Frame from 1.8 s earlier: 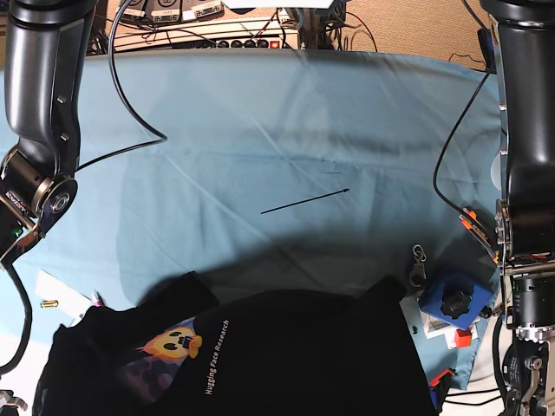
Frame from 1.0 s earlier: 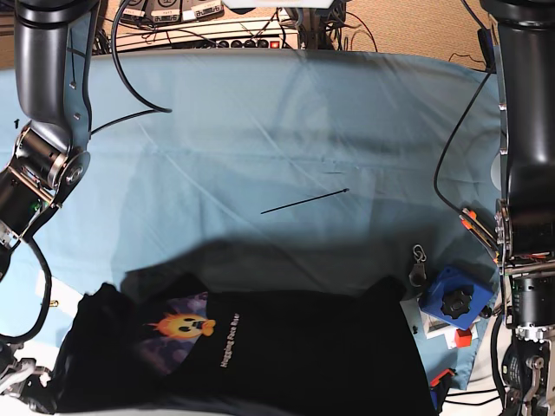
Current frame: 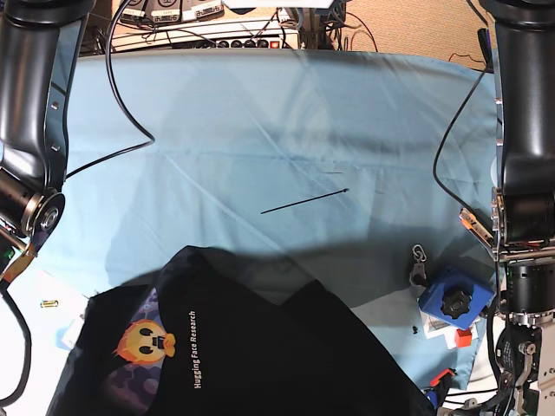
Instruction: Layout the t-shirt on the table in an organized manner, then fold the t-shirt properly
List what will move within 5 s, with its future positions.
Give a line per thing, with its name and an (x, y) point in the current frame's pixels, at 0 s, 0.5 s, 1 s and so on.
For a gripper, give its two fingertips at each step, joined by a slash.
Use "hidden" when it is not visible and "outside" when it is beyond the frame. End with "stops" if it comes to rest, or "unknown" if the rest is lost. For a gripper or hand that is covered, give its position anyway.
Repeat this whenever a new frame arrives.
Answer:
black t-shirt: (227, 351) (229, 352) (230, 354) (231, 354) (231, 354) (231, 354) (230, 355) (229, 355) (231, 351) (246, 324) (261, 299)
robot's left gripper: outside outside outside outside outside outside outside outside outside outside (388, 312)/(387, 311)
robot's right gripper: outside outside outside outside outside outside outside outside outside (96, 382)/(95, 382) (135, 300)/(134, 301)

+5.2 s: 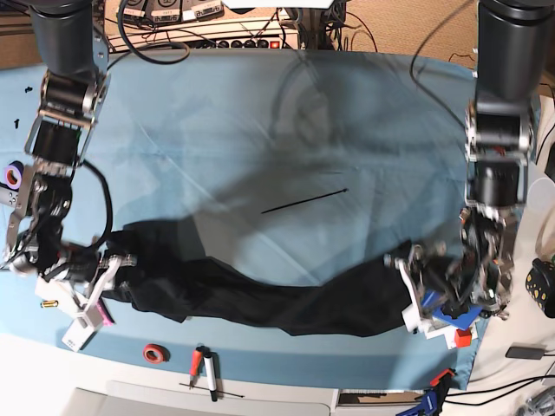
black t-shirt: (265, 293) (261, 255) (258, 216) (258, 187) (257, 174) (252, 169) (245, 168) (245, 168) (245, 168) (247, 171) (253, 180)
robot's left gripper: (383, 272)/(382, 272) (382, 210)/(382, 210) (432, 184)/(432, 183) (450, 121)/(449, 121) (446, 91)/(445, 90) (448, 89)/(435, 83) (454, 153)/(439, 146) (407, 266)/(391, 256) (377, 282)/(364, 271) (370, 265)/(364, 261) (378, 316)/(377, 315)
robot's right gripper: (145, 276)/(144, 276) (154, 208)/(153, 208) (86, 145)/(85, 145) (73, 83)/(72, 83) (69, 71)/(68, 71) (76, 58)/(62, 59) (71, 92)/(58, 92) (62, 125)/(48, 125) stops

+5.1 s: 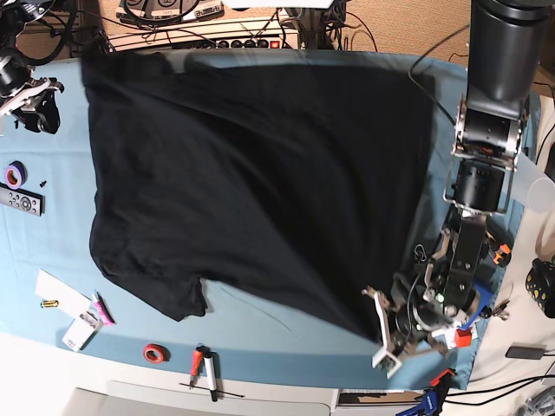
black t-shirt: (255, 182) (265, 194) (265, 192) (265, 192) (265, 192) (265, 192) (265, 192) (265, 192) (265, 192) (260, 193) (253, 194)
robot's left gripper: (377, 343)/(376, 342) (395, 338)/(383, 330) (388, 345)/(373, 338) (434, 274)/(418, 268) (439, 139)/(429, 134) (528, 135)/(518, 132) (538, 135)/(529, 132) (538, 135)/(529, 132) (534, 139)/(524, 137) stops
robot's right gripper: (61, 123)/(47, 123) (61, 123)/(47, 123) (60, 128)/(46, 127) (60, 127)/(46, 126) (55, 125)/(42, 124) (18, 106)/(6, 102) (92, 80)/(78, 79) (110, 79)/(95, 80) (113, 84)/(100, 82) (93, 110)/(92, 110) (64, 144)/(63, 144)

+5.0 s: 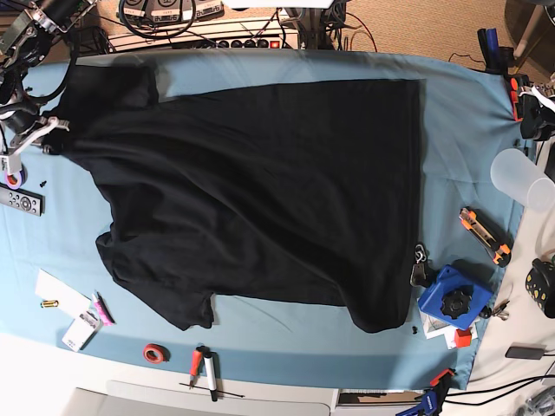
robot's left gripper: (534, 143)/(524, 140) (508, 141)/(495, 136) (505, 141)/(492, 136) (505, 142)/(492, 136) (506, 145)/(493, 139) (506, 145)/(493, 139) (491, 145)/(478, 138) (434, 116)/(417, 106) (421, 105)/(403, 98) (405, 97)/(388, 92) (398, 94)/(396, 94)
robot's right gripper: (64, 146)/(63, 146) (57, 162)/(48, 160) (19, 113)/(10, 110) (62, 83)/(54, 79) (75, 78)/(69, 73) (85, 82)/(79, 78) (103, 90)/(98, 88) (103, 90)/(99, 88) (102, 90)/(98, 88) (103, 91)/(99, 89) (99, 100)/(98, 99)

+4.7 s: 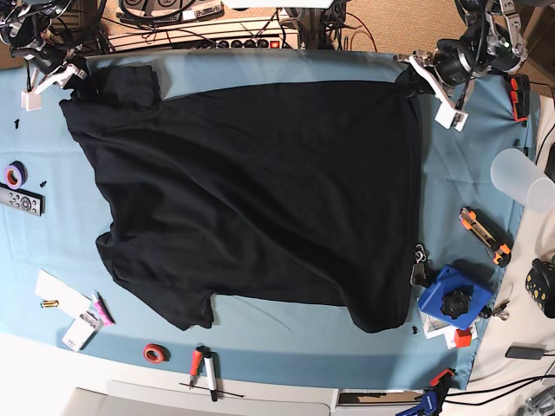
black t-shirt: (254, 194) (258, 191) (265, 184) (269, 190) (270, 210) (269, 219) (268, 224) stops
robot's left gripper: (401, 95)/(398, 94) (416, 95)/(415, 95) (447, 86)/(446, 86) (456, 103)/(455, 103) (457, 154)/(455, 154) (465, 184)/(463, 184) (460, 197)/(458, 197) (457, 200)/(455, 200) (462, 216)/(447, 215) (465, 228)/(448, 223) (532, 183)/(515, 182)
robot's right gripper: (102, 89)/(101, 89) (95, 115)/(94, 115) (101, 78)/(100, 78) (106, 103)/(105, 103) (105, 135)/(104, 135) (109, 175)/(108, 175) (113, 192)/(112, 192) (106, 206)/(105, 206) (80, 247)/(71, 244) (43, 262)/(36, 258) (49, 181)/(41, 176)

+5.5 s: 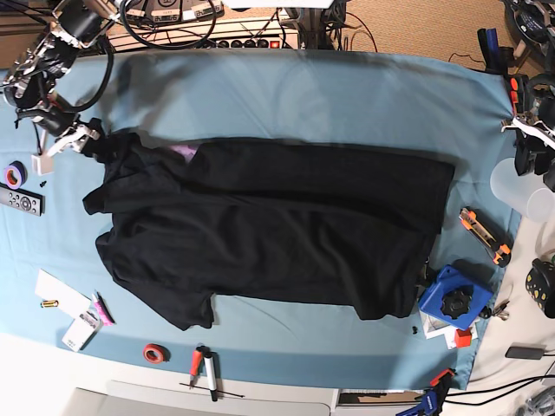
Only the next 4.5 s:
black t-shirt: (266, 224) (266, 224) (266, 224) (266, 224) (264, 220) (262, 209) (267, 185) (269, 178) (270, 174) (270, 173)
robot's left gripper: (536, 176)/(520, 176) (482, 182)/(465, 179) (456, 177)/(435, 175) (448, 182)/(435, 182) (424, 167)/(422, 167) (444, 137)/(443, 138) (453, 109)/(451, 109) (456, 99)/(454, 99) (458, 93)/(456, 93) (467, 83)/(454, 81)
robot's right gripper: (117, 154)/(106, 151) (126, 154)/(115, 150) (126, 154)/(115, 150) (124, 152)/(118, 149) (101, 157)/(100, 157) (74, 145)/(73, 145) (83, 99)/(83, 99) (86, 85)/(85, 85) (91, 81)/(90, 81) (61, 99)/(56, 98)

